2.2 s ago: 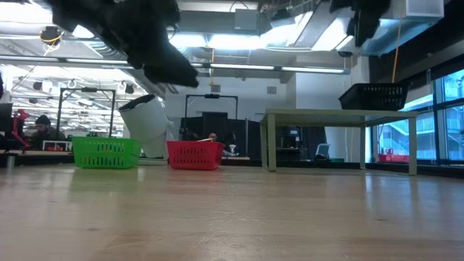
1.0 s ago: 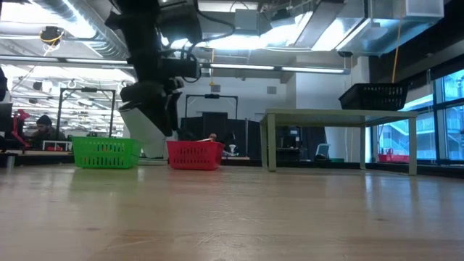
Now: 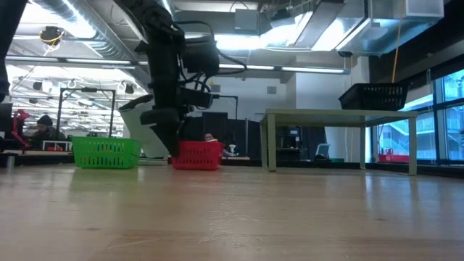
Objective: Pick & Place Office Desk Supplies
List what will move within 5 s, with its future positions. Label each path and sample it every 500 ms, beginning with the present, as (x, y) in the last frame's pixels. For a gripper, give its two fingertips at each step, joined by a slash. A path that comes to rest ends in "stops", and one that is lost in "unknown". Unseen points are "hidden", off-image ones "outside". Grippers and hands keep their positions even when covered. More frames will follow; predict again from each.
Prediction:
red plastic basket: (197, 155) (196, 153) (195, 152) (238, 114) (242, 135) (248, 152) (251, 158) stops
robot's left gripper: (181, 151)/(176, 157) (174, 164)/(170, 168) (169, 167)/(169, 167) (211, 133)/(211, 133) (213, 155)/(213, 155) (217, 162)/(217, 162) (225, 154)/(217, 158) (223, 119)/(212, 118) (209, 42)/(213, 32) outside (176, 14)/outside
robot's right gripper: outside outside outside outside outside outside outside outside (348, 10)/(342, 35) (281, 38)/(284, 57) (263, 87)/(266, 98)

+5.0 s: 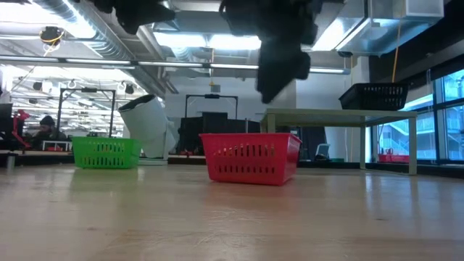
red plastic basket: (251, 158) (251, 158) (250, 158) (246, 158) (248, 155) (271, 142) (290, 115) (295, 68) (297, 43) (302, 52) (316, 66)
robot's left gripper: (176, 14)/outside (161, 9)/outside (154, 2)/outside (153, 5)/outside (153, 6)/outside (152, 7)/outside (151, 10)/outside (151, 11)/outside (151, 14)/outside (149, 19)/(138, 2) (150, 18)/(140, 2)
robot's right gripper: (263, 87)/(266, 98) (265, 126)/(268, 134) (256, 153)/(260, 159) (250, 173)/(254, 177) (261, 177)/(261, 177) (286, 147)/(286, 147) (302, 105)/(302, 105) (322, 64)/(322, 64) (316, 46)/(316, 46) (312, 48)/(312, 48) (325, 69)/(325, 69)

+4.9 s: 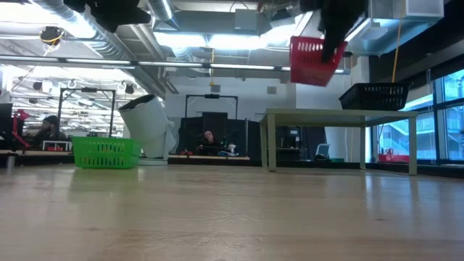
red plastic basket: (316, 61) (318, 88) (320, 89) (320, 89) (324, 90) (324, 93) stops
robot's left gripper: (150, 18)/(139, 2) (151, 18)/(140, 3) (150, 20)/(140, 5) (150, 20)/(140, 5) (150, 21)/(140, 5) (150, 21)/(140, 5) (150, 21)/(140, 6) (151, 22)/(142, 7) (153, 26)/(146, 11) (140, 72)/(140, 61) (108, 98)/(107, 101)
robot's right gripper: (322, 60)/(322, 60) (324, 87)/(324, 87) (325, 90)/(325, 90) (325, 89)/(325, 89) (332, 90)/(332, 90) (333, 89)/(332, 90) (335, 88)/(334, 90) (335, 87)/(334, 92) (326, 72)/(326, 77) (302, 23)/(303, 32) outside

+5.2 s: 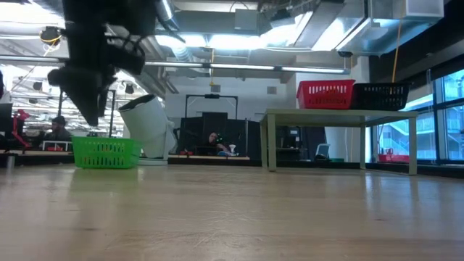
green plastic basket: (107, 152) (107, 152) (107, 152) (106, 152) (110, 148) (148, 115) (200, 78) (216, 84) (200, 84) (202, 125) (193, 138)
robot's left gripper: (101, 116)/(95, 124) (115, 130)/(108, 137) (121, 138)/(115, 144) (115, 157)/(109, 164) (109, 166)/(108, 168) (142, 128)/(141, 129) (215, 87)/(215, 87) (226, 93)/(226, 93) (216, 90)/(216, 89) (225, 137)/(226, 137) (217, 143)/(218, 142)

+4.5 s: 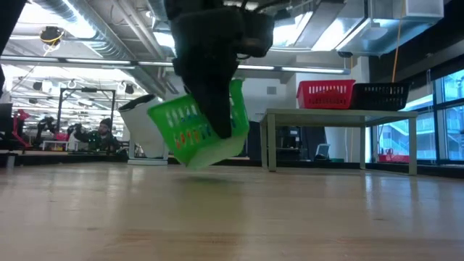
green plastic basket: (202, 125) (193, 138) (202, 151) (205, 157) (202, 157) (202, 157) (202, 157) (202, 157) (204, 157) (207, 147) (215, 97)
robot's left gripper: (225, 137)/(226, 137) (217, 143)/(218, 142) (222, 183)/(223, 186) (228, 162)/(229, 166) (210, 52)/(210, 34) outside (146, 14)/outside stops
robot's right gripper: outside outside outside outside outside (241, 43)/(244, 63) (230, 95)/(233, 115) (203, 112)/(211, 128) (209, 165)/(214, 170) (220, 166)/(220, 166) (215, 72)/(215, 73)

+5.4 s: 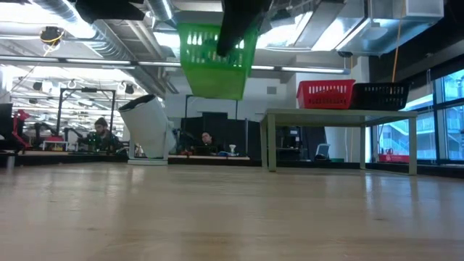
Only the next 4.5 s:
green plastic basket: (218, 60) (236, 83) (254, 81) (266, 87) (270, 96) (274, 96) (278, 94) stops
robot's right gripper: (222, 52)/(222, 53) (236, 79)/(236, 79) (256, 74)/(256, 74) (266, 83)/(266, 83) (273, 96)/(273, 96) (274, 96)/(274, 97) (280, 93)/(281, 94) (280, 89)/(280, 90) stops

